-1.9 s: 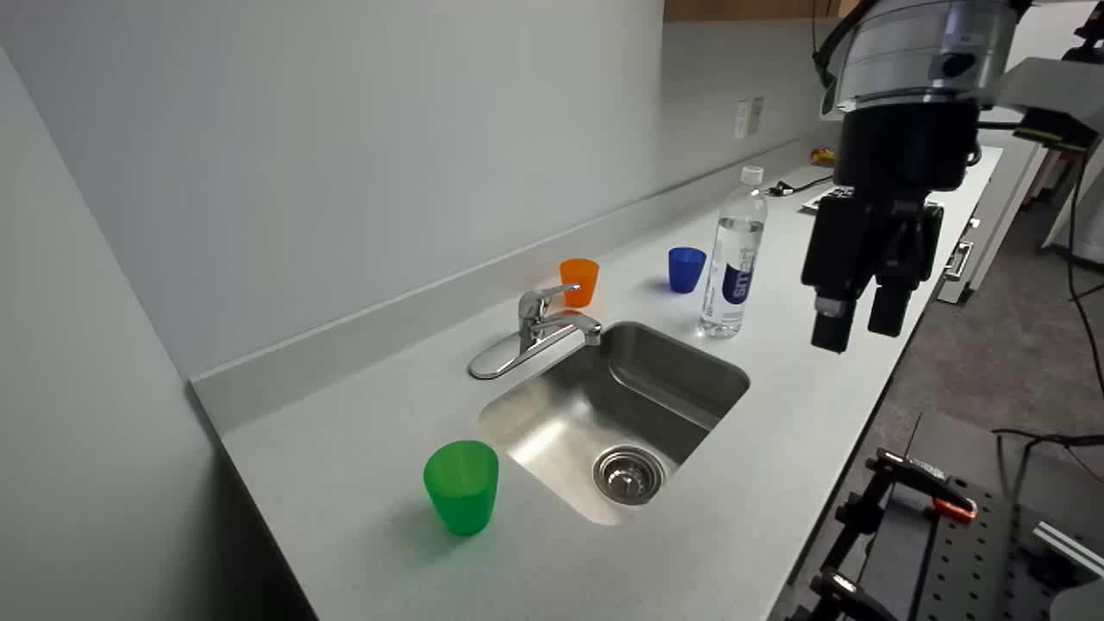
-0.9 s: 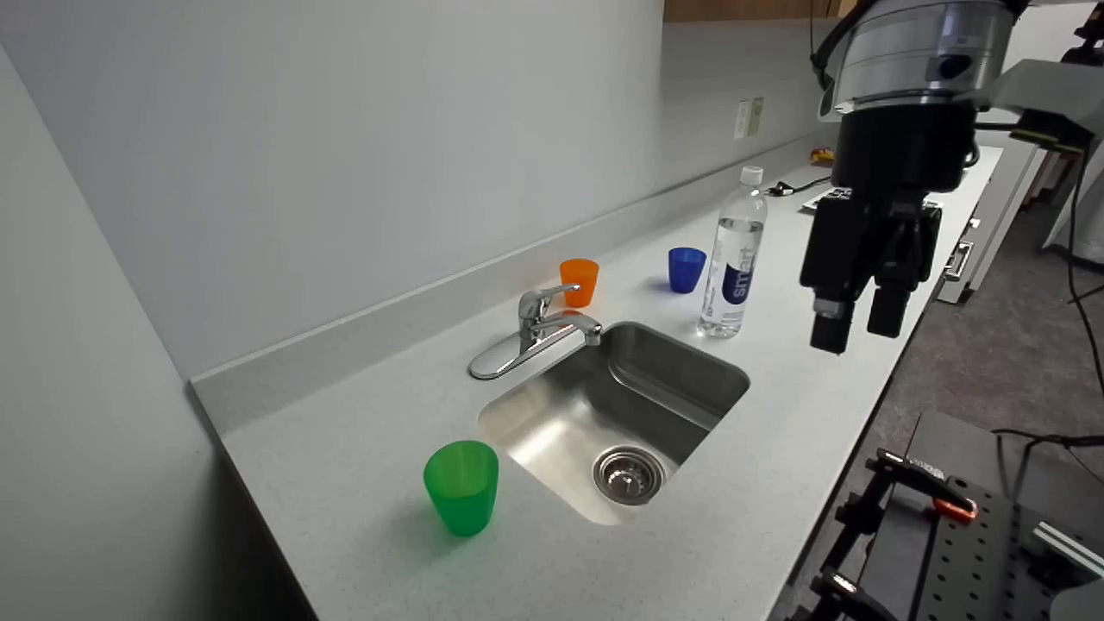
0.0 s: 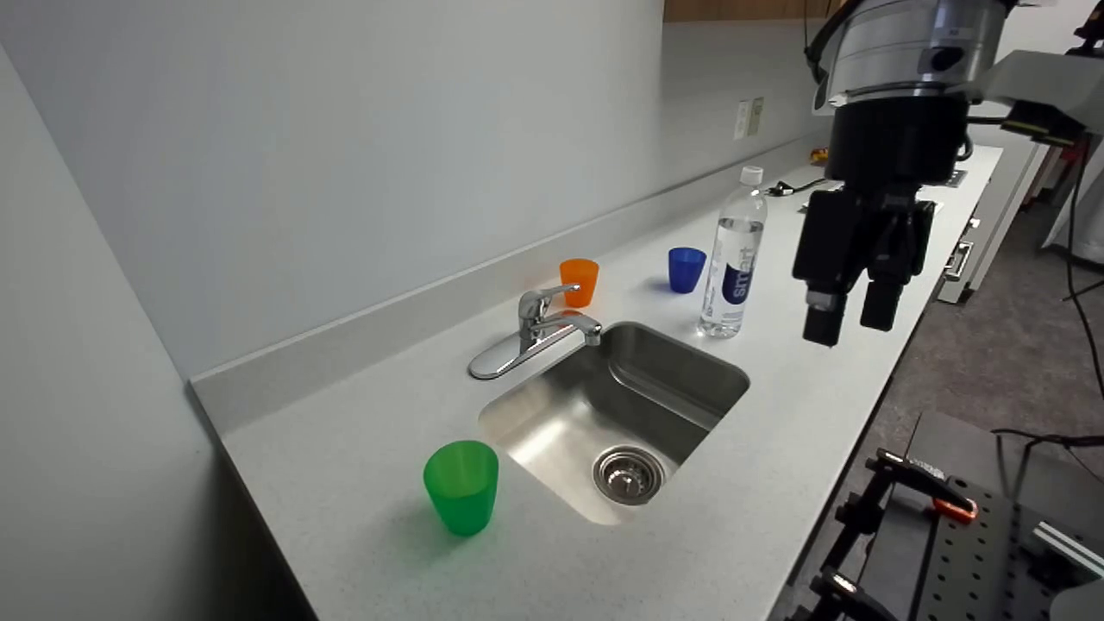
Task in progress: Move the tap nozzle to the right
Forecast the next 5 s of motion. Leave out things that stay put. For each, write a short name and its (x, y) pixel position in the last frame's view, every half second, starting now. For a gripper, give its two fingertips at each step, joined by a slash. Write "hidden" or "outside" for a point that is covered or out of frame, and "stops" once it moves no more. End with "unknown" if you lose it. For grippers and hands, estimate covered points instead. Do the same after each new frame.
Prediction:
gripper: (873, 325)/(822, 340) (811, 320)/(756, 334) (713, 297)/(654, 305) (634, 291)/(575, 299) (593, 293)/(536, 305) (576, 318)/(520, 332) (562, 354)/(504, 374) (550, 365)/(516, 377) (540, 359)/(539, 359) (556, 341)/(555, 341) (584, 324)/(583, 324)

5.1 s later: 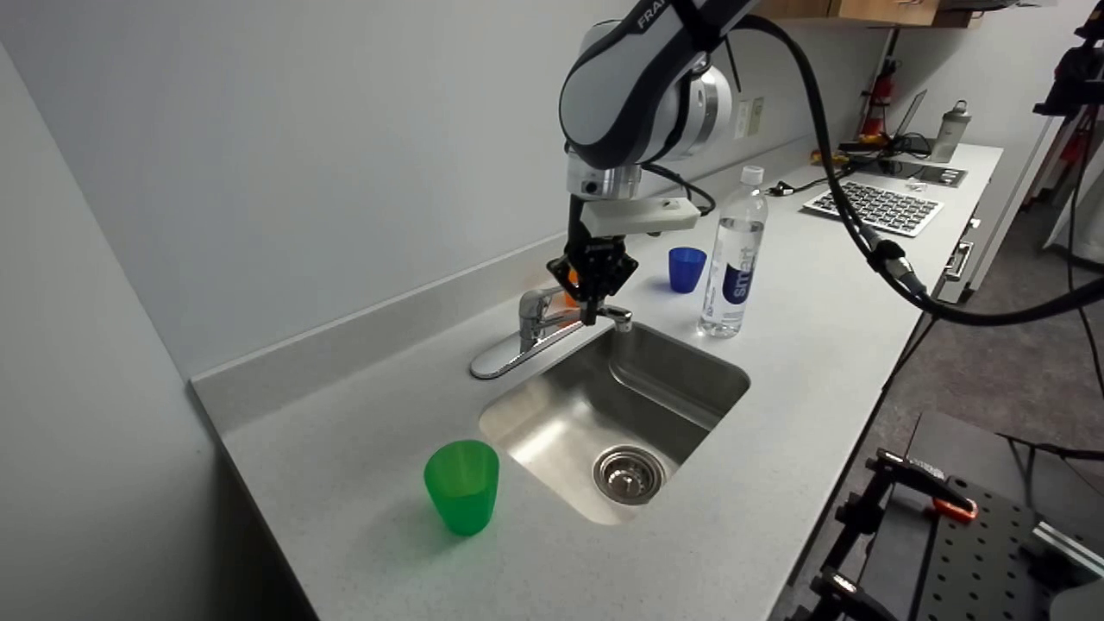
chrome tap nozzle: (588, 316) (600, 300) stops
gripper: (588, 321)/(587, 321) (620, 300)/(620, 300) (631, 294)/(631, 294) stops

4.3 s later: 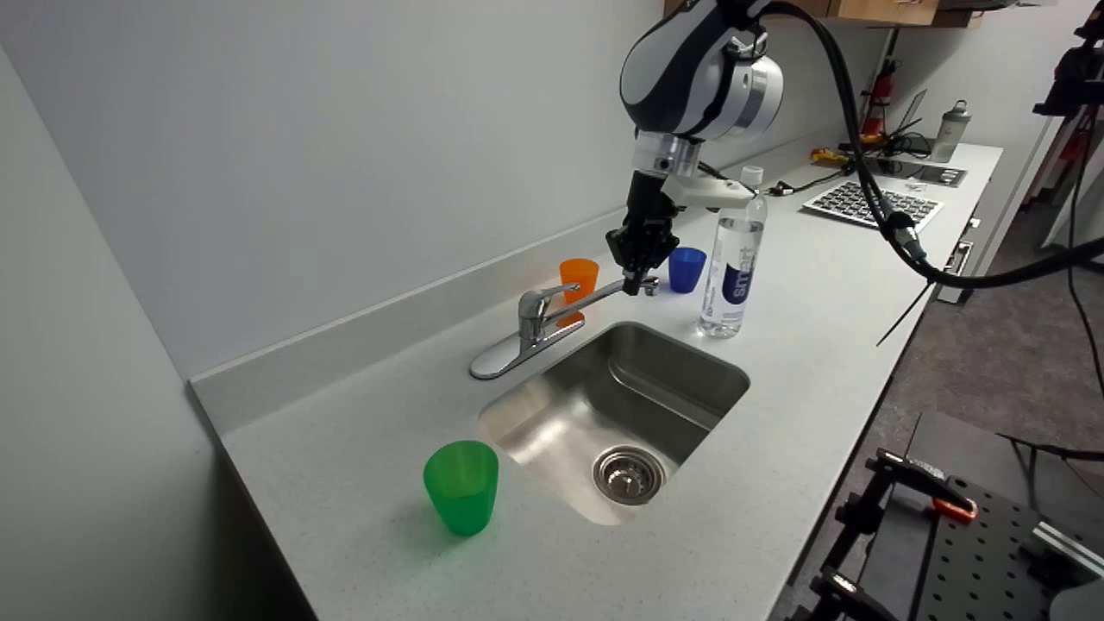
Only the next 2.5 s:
gripper: (631, 292)/(630, 292) (629, 293)/(629, 293) (624, 293)/(624, 293) (623, 293)/(623, 293) (626, 294)/(610, 296) (630, 292)/(591, 297)

